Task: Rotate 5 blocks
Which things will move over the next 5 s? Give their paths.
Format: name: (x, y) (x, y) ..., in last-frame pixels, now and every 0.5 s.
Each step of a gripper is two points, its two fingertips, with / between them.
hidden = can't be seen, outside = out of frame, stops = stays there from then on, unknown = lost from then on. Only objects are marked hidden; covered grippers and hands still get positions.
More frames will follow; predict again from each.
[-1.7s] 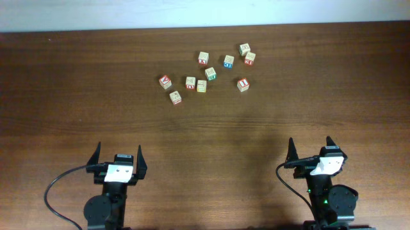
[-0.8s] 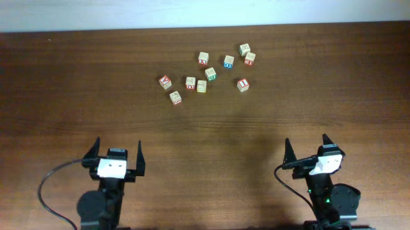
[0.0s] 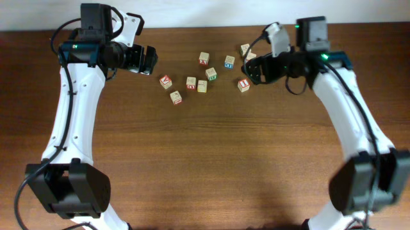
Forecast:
red letter I block: (243, 85) hidden hidden hidden (254, 129) stops
yellow letter block: (202, 86) (202, 86) (202, 86) (202, 86) (202, 86) hidden hidden (234, 118) (238, 133) stops
green letter block: (211, 74) (211, 74) (211, 74) (211, 74) (211, 74) hidden hidden (211, 74) (211, 74) (213, 84) (218, 104)
robot's right gripper: (244, 69)/(268, 58) (236, 84)/(249, 78) (244, 88)/(251, 87) (246, 129)/(260, 129) (218, 55)/(238, 54) (195, 85)/(208, 84) (203, 87)/(210, 86) (230, 127)/(237, 127) (224, 112)/(238, 112) (202, 76)/(217, 71) (208, 76)/(213, 74)

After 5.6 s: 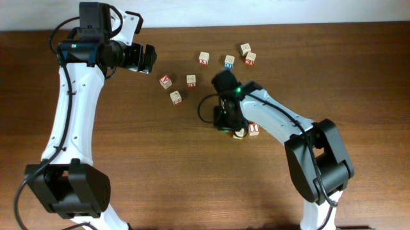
red letter U block: (191, 81) (191, 81) (191, 81) hidden hidden (199, 86) (205, 103) (212, 124) (210, 127) stops
robot's right gripper: (222, 127)/(227, 127) (206, 105)/(221, 105) (188, 78)/(202, 76) (186, 81)/(198, 78) (202, 90)/(212, 89) (191, 79)/(205, 68) (199, 86)/(204, 83) (205, 123)/(213, 122) (187, 94)/(202, 90) (170, 97)/(184, 90) (182, 100)/(189, 97)

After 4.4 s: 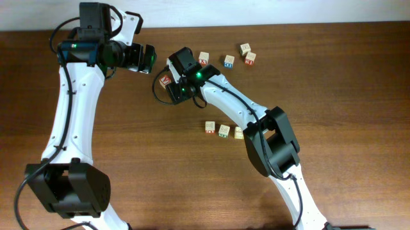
robot's left gripper: (126, 49)/(157, 57) (126, 49)/(157, 57) (126, 49)/(157, 57) (126, 49)/(157, 57) (126, 49)/(157, 57) (126, 49)/(157, 57) (126, 49)/(157, 57) (127, 49)/(158, 57) (170, 105)/(170, 105) (175, 117)/(175, 117) (182, 122)/(182, 122)
robot's right gripper: (170, 95)/(183, 88) (179, 103)/(187, 99) (177, 98)/(189, 94) (180, 100)/(189, 97) (186, 105)/(192, 103) (193, 125)/(200, 124) (202, 113)/(218, 111) (251, 112)/(265, 111) (217, 114)/(224, 113) (219, 126)/(219, 126) (212, 128)/(212, 128)

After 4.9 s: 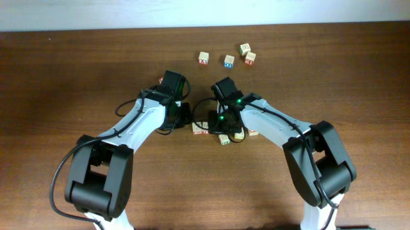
yellow letter block: (240, 133) hidden hidden hidden (240, 133) (240, 133) (240, 133) (240, 133) (240, 133) (238, 134) (224, 134)
green letter block: (224, 139) (223, 139) (222, 139) (219, 139) (212, 137) hidden hidden hidden (211, 128) stops
robot's left gripper: (182, 121)/(182, 121) (178, 120)/(178, 120) (162, 110)/(162, 110) (156, 111)/(156, 111) stops
robot's right gripper: (214, 130)/(214, 130) (208, 130)/(208, 130) (233, 131)/(233, 131) (223, 139)/(223, 138) (219, 141)/(219, 141) (210, 147)/(210, 147) (210, 143)/(210, 143) (208, 137)/(209, 137) (243, 116)/(243, 116) (245, 135)/(245, 135) (225, 133)/(225, 133)

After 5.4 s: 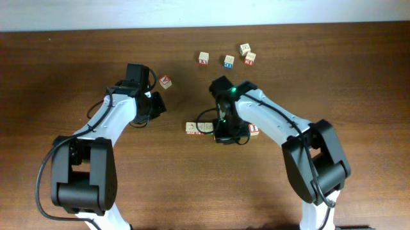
red letter I block: (254, 129) hidden hidden (251, 129) (238, 130) (226, 129) (226, 129) (226, 129) (227, 129) stops
robot's left gripper: (156, 111)/(156, 111) (156, 113)/(156, 113) (156, 113)/(156, 113) (156, 113)/(156, 113) (156, 113)/(156, 113) (156, 113)/(156, 113) (167, 120)/(167, 120) (178, 125)/(178, 125) (184, 128)/(184, 128) stops
robot's right gripper: (226, 143)/(226, 143) (218, 142)/(219, 142) (218, 139)/(218, 139) (266, 121)/(266, 121) (244, 133)/(245, 133) (232, 129)/(232, 129) (247, 119)/(248, 119) (239, 128)/(239, 128) stops

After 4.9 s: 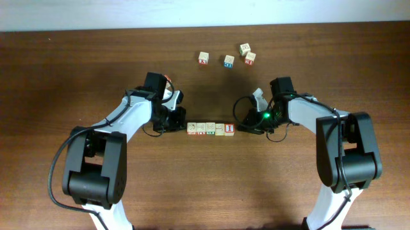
red letter I block: (229, 129) (231, 130) (229, 130) (228, 129) (225, 128) (219, 126) (211, 122) (203, 120) (195, 119) (189, 119) (184, 119)
yellow letter block: (220, 129) (222, 130) (220, 130) (218, 129) (216, 128) (211, 127) (204, 124) (196, 122) (190, 121) (187, 121) (184, 121)
green letter block: (210, 128) (212, 129) (210, 129) (209, 129) (207, 128) (202, 127) (196, 125) (190, 124) (186, 123) stops
red letter U block: (201, 128) (202, 129) (201, 129) (200, 129) (197, 128) (193, 127) (188, 126) (184, 126) stops
red-edged picture block: (192, 128) (193, 129) (192, 128) (190, 128) (188, 128) (184, 128) (180, 128) (178, 128) (178, 129) (181, 130) (183, 130)
robot's left gripper: (185, 127)/(185, 127) (187, 128)/(187, 128) (186, 128)/(186, 128) (185, 127)/(185, 127) (182, 127)/(182, 127) (180, 127)/(180, 127) (176, 127)/(176, 127) (173, 128)/(173, 128) (173, 128)/(173, 128) (176, 127)/(176, 127) (176, 126)/(176, 126)
robot's right gripper: (239, 129)/(239, 129) (237, 129)/(237, 129) (235, 130)/(235, 130) (234, 130)/(234, 130) (230, 128)/(230, 128) (225, 125)/(225, 125) (218, 122)/(218, 122) (210, 119)/(210, 119) (200, 119)/(200, 119) (192, 118)/(192, 118) (184, 118)/(184, 118)

